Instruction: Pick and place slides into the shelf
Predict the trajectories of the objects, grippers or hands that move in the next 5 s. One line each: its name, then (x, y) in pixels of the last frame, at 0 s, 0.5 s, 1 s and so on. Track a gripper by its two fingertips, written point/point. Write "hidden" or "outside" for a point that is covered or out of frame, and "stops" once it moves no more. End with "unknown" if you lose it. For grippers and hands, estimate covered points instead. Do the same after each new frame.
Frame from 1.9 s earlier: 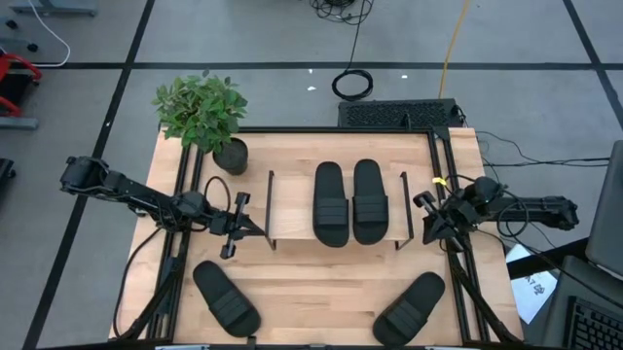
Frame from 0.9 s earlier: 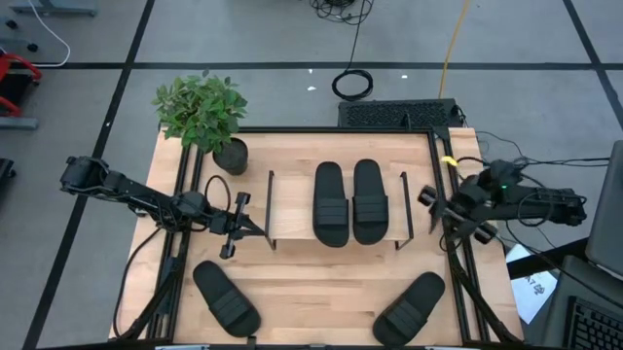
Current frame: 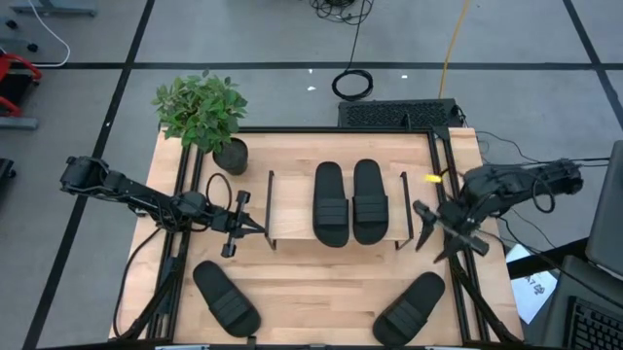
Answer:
black slide sandal: (409, 309) (409, 309) (409, 309) (409, 309) (409, 309) (408, 309) (405, 308) (400, 306) (391, 305) (388, 305) (384, 304)
robot's right gripper: (436, 264)/(419, 252) (430, 292)/(419, 280) (428, 308)/(423, 297) (421, 302)/(419, 294) (418, 311)/(416, 302) (410, 309)/(408, 300) (409, 311)/(407, 305) (405, 318)/(405, 318) (397, 314)/(396, 314) (393, 315)/(392, 312) (394, 317)/(389, 308)

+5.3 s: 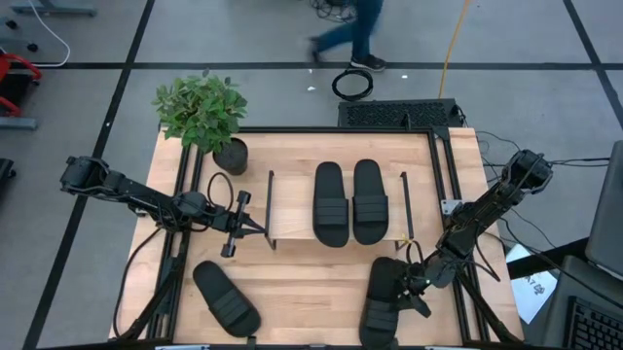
robot's right gripper: (389, 312)/(385, 303) (401, 322)/(394, 313) (427, 324)/(415, 311) (460, 344)/(449, 332) (399, 307)/(402, 294) (406, 318)/(411, 307) (404, 336)/(408, 323) (411, 332)/(415, 317) (434, 293)/(434, 292) (447, 274)/(447, 274) (442, 278)/(442, 278)

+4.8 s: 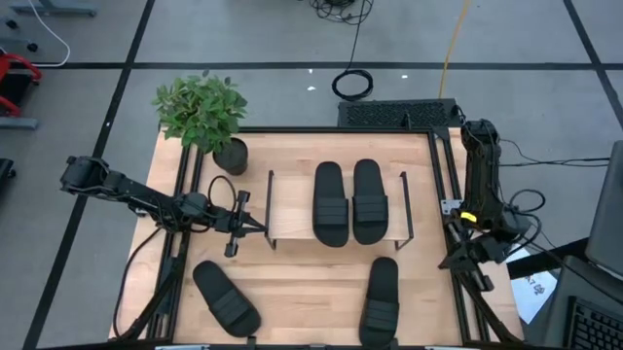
robot's right gripper: (440, 268)/(440, 268) (444, 292)/(444, 292) (425, 286)/(425, 286) (400, 279)/(400, 279) (412, 276)/(412, 276) (417, 270)/(417, 270) (411, 211)/(411, 211) (421, 211)/(421, 211) (429, 225)/(429, 225) (431, 187)/(431, 187) (445, 231)/(445, 231)

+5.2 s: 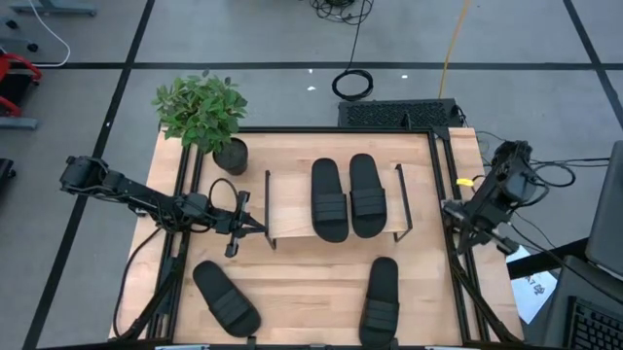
robot's right gripper: (458, 254)/(458, 254) (445, 261)/(445, 261) (426, 235)/(426, 235) (420, 197)/(420, 197) (428, 172)/(428, 172) (415, 187)/(415, 187) (404, 204)/(404, 204) (400, 222)/(400, 222) (401, 220)/(401, 220) (404, 224)/(404, 224) (410, 210)/(410, 210)

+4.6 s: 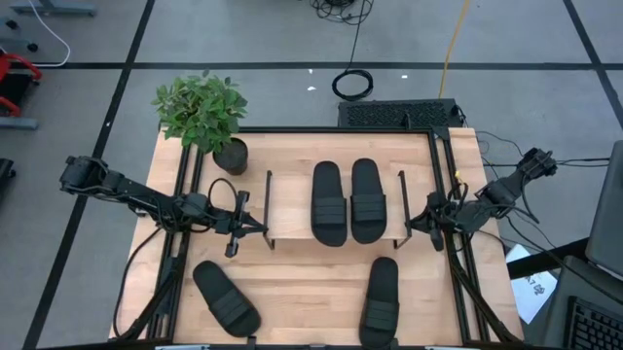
robot's left gripper: (268, 231)/(268, 231) (268, 231)/(268, 231) (268, 231)/(268, 231) (268, 231)/(268, 231) (268, 231)/(268, 231) (269, 230)/(269, 231) (269, 230)/(269, 230) (269, 230)/(269, 230) (274, 242)/(274, 243) (295, 278)/(295, 279) (339, 299)/(339, 299)
robot's right gripper: (405, 225)/(405, 225) (410, 206)/(410, 206) (424, 236)/(424, 236) (417, 253)/(417, 253) (403, 255)/(403, 255) (401, 246)/(401, 246) (401, 238)/(401, 238) (409, 225)/(409, 225) (415, 223)/(415, 223) (417, 222)/(417, 222) (421, 222)/(421, 222)

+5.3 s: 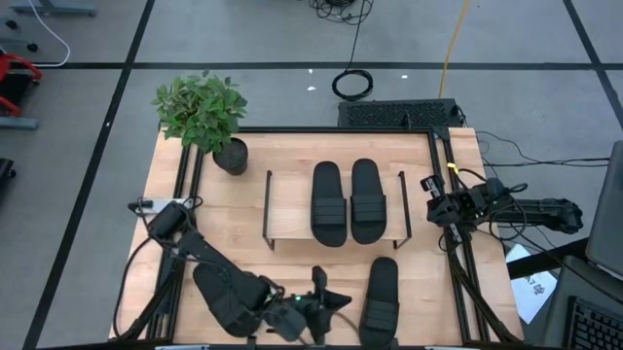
robot's left gripper: (351, 300)/(351, 301) (366, 303)/(365, 310) (341, 293)/(343, 302) (358, 312)/(356, 323) (360, 321)/(357, 331) (345, 319)/(344, 328) (333, 327)/(333, 335) (343, 326)/(343, 337) (360, 318)/(358, 328) (368, 312)/(365, 322) (373, 307)/(369, 317)
robot's right gripper: (424, 221)/(424, 221) (426, 220)/(426, 220) (426, 220)/(426, 220) (426, 221)/(426, 221) (426, 221)/(426, 221) (433, 241)/(433, 241) (414, 246)/(414, 246) (410, 246)/(410, 246) (406, 238)/(406, 238) stops

